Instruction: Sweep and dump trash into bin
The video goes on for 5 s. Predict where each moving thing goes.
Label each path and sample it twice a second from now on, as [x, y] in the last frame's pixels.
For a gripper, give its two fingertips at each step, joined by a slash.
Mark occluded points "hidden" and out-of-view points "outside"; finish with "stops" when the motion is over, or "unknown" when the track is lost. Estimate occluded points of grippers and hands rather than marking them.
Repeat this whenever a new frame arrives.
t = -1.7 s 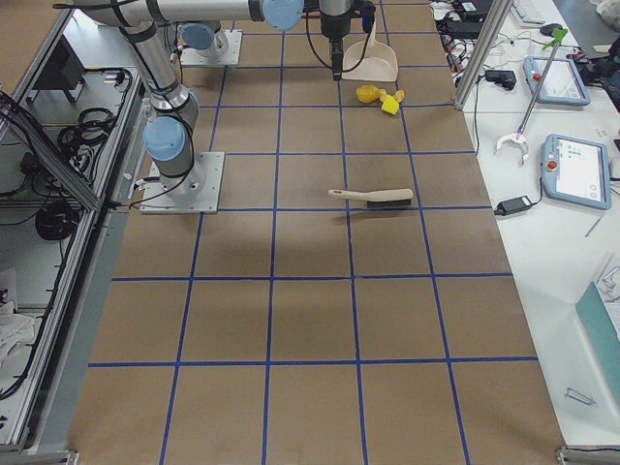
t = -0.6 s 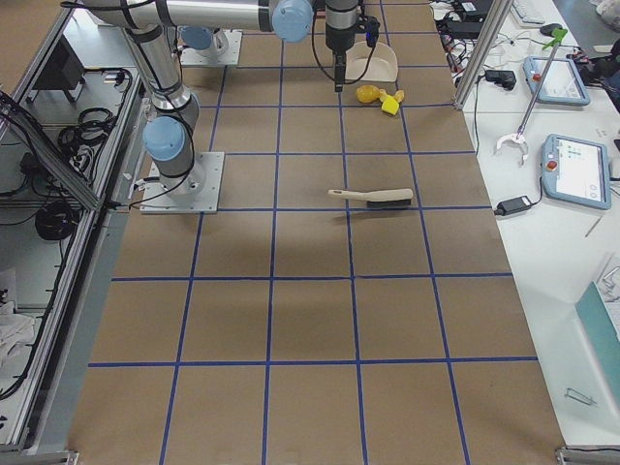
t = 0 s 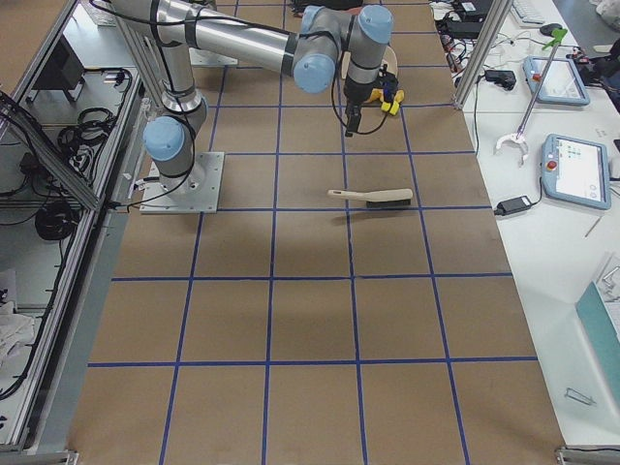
beige hand brush with black bristles: [376, 198] [376, 198] [376, 198] [376, 198] [376, 198] [376, 197] [380, 189] [383, 175] [381, 153] [376, 131] [369, 119]
robot's left gripper: outside/[347, 3] outside/[355, 8] [375, 4]/[359, 12] [378, 13]/[361, 17] [379, 19]/[366, 22] [382, 23]/[369, 26] [381, 25]/[364, 28] [382, 25]/[363, 28] [381, 29]/[363, 31] [378, 31]/[363, 33] [376, 34]/[367, 36]
robot's right gripper: [350, 124]/[350, 145] [355, 166]/[357, 188] [348, 181]/[350, 202] [342, 187]/[345, 206] [341, 191]/[343, 203] [341, 194]/[342, 200] [345, 191]/[347, 196] [349, 168]/[350, 173] [348, 140]/[348, 144] [344, 121]/[344, 125] [338, 109]/[338, 113]

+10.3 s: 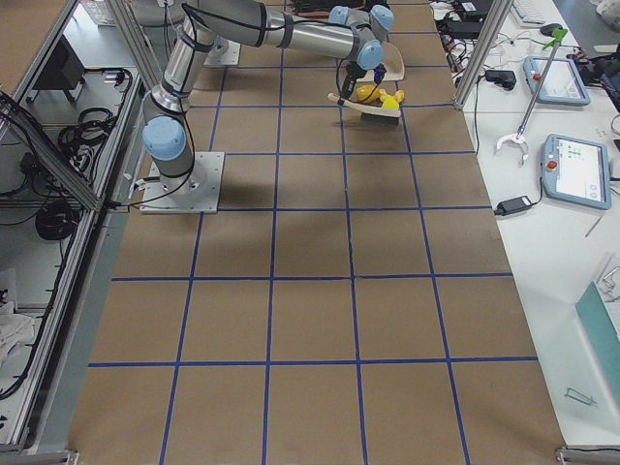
beige hand brush with black bristles: [369, 110] [367, 107] [366, 103] [364, 99] [365, 97] [366, 94] [366, 92] [364, 87] [363, 82] [362, 80] [362, 75]
orange-yellow toy potato: [367, 94] [367, 94] [367, 92] [367, 90] [368, 88] [369, 85] [369, 83] [368, 79] [368, 74] [369, 71] [370, 67]
yellow and green sponge: [390, 105] [390, 104] [388, 100] [387, 96] [387, 93] [388, 90] [388, 88] [386, 84] [386, 79] [386, 75] [387, 72]
curved yellow toy croissant: [392, 97] [392, 97] [393, 96] [393, 94] [394, 92] [395, 89] [396, 88] [397, 86] [399, 83] stops
robot's right gripper: [340, 100]/[340, 103] [340, 97]/[339, 100] [337, 93]/[337, 97] [337, 90]/[335, 94] [337, 88]/[336, 91] [339, 85]/[337, 88] [339, 81]/[337, 85] [337, 77]/[335, 80] [337, 74]/[335, 78] [336, 71]/[335, 74] [335, 65]/[334, 69]

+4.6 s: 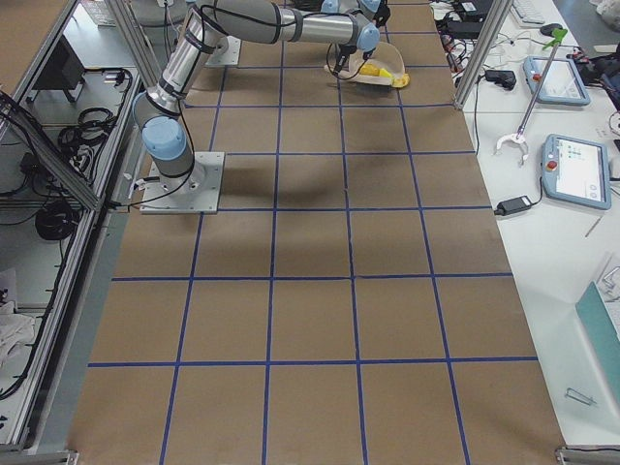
beige hand brush with black bristles: [362, 79] [362, 74] [362, 68] [362, 61] [361, 52] [360, 43] [362, 45] [366, 52] [376, 64] [385, 76] [393, 84]
orange-yellow toy potato: [369, 71] [370, 66] [370, 61] [371, 57] [371, 57] [371, 57] [371, 57] [370, 57] hidden hidden hidden
robot's right gripper: [336, 69]/[335, 73] [335, 64]/[334, 68] [334, 57]/[333, 61] [335, 49]/[333, 53] [334, 37]/[332, 42] [332, 29]/[330, 34] [333, 34]/[331, 39] [340, 52]/[339, 56] [348, 67]/[349, 71] [358, 80]/[359, 84] [367, 87]/[369, 91]

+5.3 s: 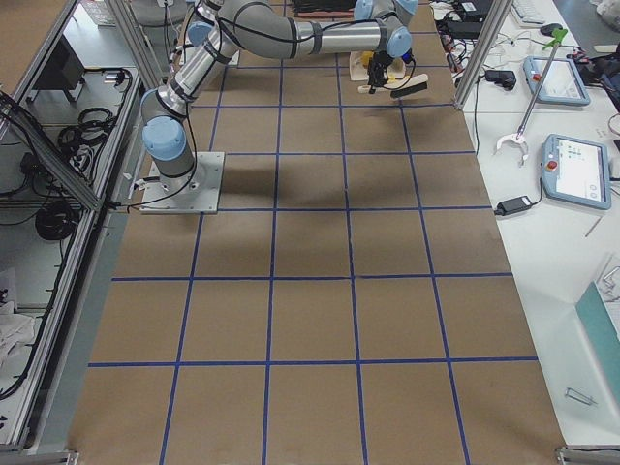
beige hand brush with black bristles: [397, 86] [398, 87] [399, 88] [396, 86] [392, 83] [388, 80] [381, 74] [375, 68] [370, 60] [369, 61] [369, 68]
curved yellow toy croissant: [399, 83] [399, 83] [399, 83] [398, 82] [396, 80] [394, 77] [391, 71] [387, 65] stops
robot's right gripper: [370, 89]/[372, 93] [373, 92]/[375, 96] [372, 91]/[374, 95] [369, 88]/[371, 92] [365, 83]/[366, 87] [360, 78]/[361, 82] [353, 72]/[354, 76] [347, 66]/[348, 70] [342, 57]/[343, 61] [343, 50]/[343, 55] [343, 57]/[343, 62]

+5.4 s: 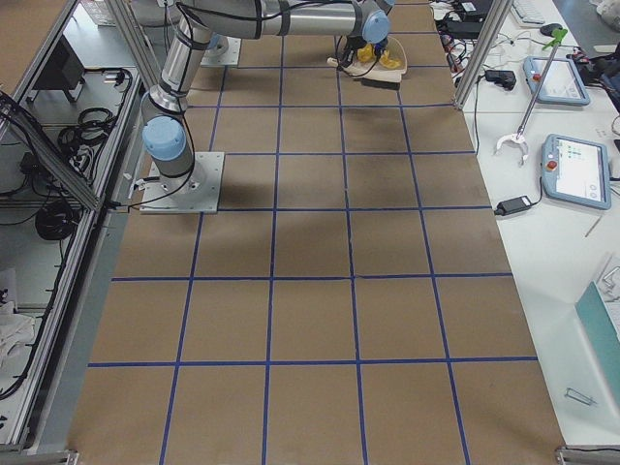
beige hand brush with black bristles: [369, 74] [370, 109] [370, 144] [371, 179] [372, 196] [372, 195] [372, 194] [372, 193] [372, 192] [370, 194] [369, 196]
beige dustpan: [379, 53] [375, 37] [371, 21] [366, 5] hidden hidden hidden hidden hidden hidden hidden
orange-yellow toy potato: [366, 53] [362, 37] [359, 20] [355, 4] hidden hidden hidden hidden hidden hidden hidden
yellow and green sponge: [383, 56] [379, 39] [375, 23] [371, 6] hidden hidden hidden hidden hidden hidden hidden
curved yellow toy croissant: [389, 63] [385, 46] [381, 28] [377, 11] hidden hidden hidden hidden hidden hidden hidden
robot's left gripper: [377, 24]/[370, 24] [372, 13]/[365, 13] outside outside outside outside outside outside outside outside outside
robot's right gripper: [336, 77]/[334, 81] [337, 109]/[336, 114] [341, 147]/[340, 153] [336, 173]/[336, 179] [337, 188]/[338, 194] [338, 189]/[338, 195] [338, 185]/[339, 191] [338, 185]/[338, 191] stops

